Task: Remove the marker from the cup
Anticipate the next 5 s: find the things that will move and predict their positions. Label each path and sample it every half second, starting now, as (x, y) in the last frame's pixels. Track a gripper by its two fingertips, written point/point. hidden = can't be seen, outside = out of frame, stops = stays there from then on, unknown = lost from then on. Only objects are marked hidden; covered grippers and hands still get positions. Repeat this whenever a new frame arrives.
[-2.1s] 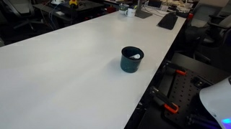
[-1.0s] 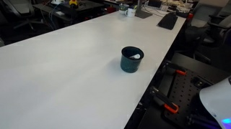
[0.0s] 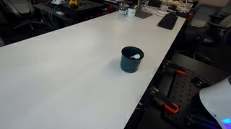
white marker with red label: (132, 58) (132, 58) (132, 58) (132, 58) (132, 58) (132, 58) (133, 58) (135, 58) (137, 58) stops
gripper: outside outside (139, 28)/(118, 31) (142, 42)/(123, 47) (140, 43)/(121, 48) (139, 51)/(122, 56) (137, 59)/(126, 63) (135, 62)/(130, 65) (140, 60)/(125, 65) (137, 53)/(120, 59) (136, 45)/(118, 50)

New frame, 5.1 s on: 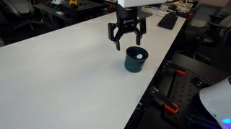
dark green cup: (136, 59) (138, 60) (143, 62) (141, 62) (138, 62) stops
white marker with red label: (137, 58) (139, 59) (144, 60) (138, 58) (137, 56) (138, 57) (138, 58) stops
gripper: (137, 45)/(119, 50) (146, 55)/(129, 60) (146, 62)/(130, 68) (139, 60)/(123, 66) (132, 56)/(115, 62) (131, 56)/(114, 61) (130, 51)/(112, 56) (141, 45)/(121, 53) (141, 50)/(122, 58) (140, 57)/(123, 65) (141, 58)/(123, 65)

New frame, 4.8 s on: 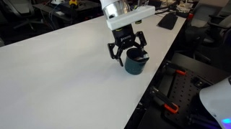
gripper: (141, 58)/(123, 65) (136, 55)/(118, 62) (133, 43)/(115, 52) (141, 38)/(122, 48) (147, 34)/(127, 44) (149, 33)/(129, 43) (157, 41)/(142, 52) (162, 49)/(151, 59) (159, 49)/(148, 59) (148, 45)/(135, 55) (149, 44)/(136, 54)

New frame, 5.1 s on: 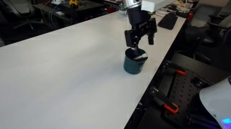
gripper: (150, 45)/(137, 54) (151, 50)/(139, 59) (151, 52)/(140, 60) (148, 56)/(144, 59) (148, 57)/(148, 58) (148, 58)/(147, 59) (154, 42)/(146, 50) (147, 32)/(133, 42) (148, 40)/(135, 51) (148, 42)/(139, 54) (146, 42)/(143, 56)

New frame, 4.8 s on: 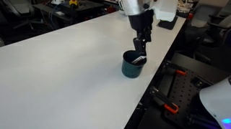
dark green cup: (134, 64) (134, 64) (136, 63) (138, 62) (142, 61) (142, 61) (139, 61) stops
white marker with red label: (136, 61) (136, 61) (138, 60) (141, 58) (144, 57) (144, 57) (142, 57) stops
gripper: (148, 42)/(144, 55) (146, 42)/(143, 57) (142, 45)/(142, 59) (143, 50)/(149, 61) (149, 49)/(156, 59) (145, 49)/(152, 59) (144, 43)/(151, 55) (147, 40)/(155, 52) (141, 44)/(148, 56) (140, 44)/(147, 57) (140, 42)/(147, 54)

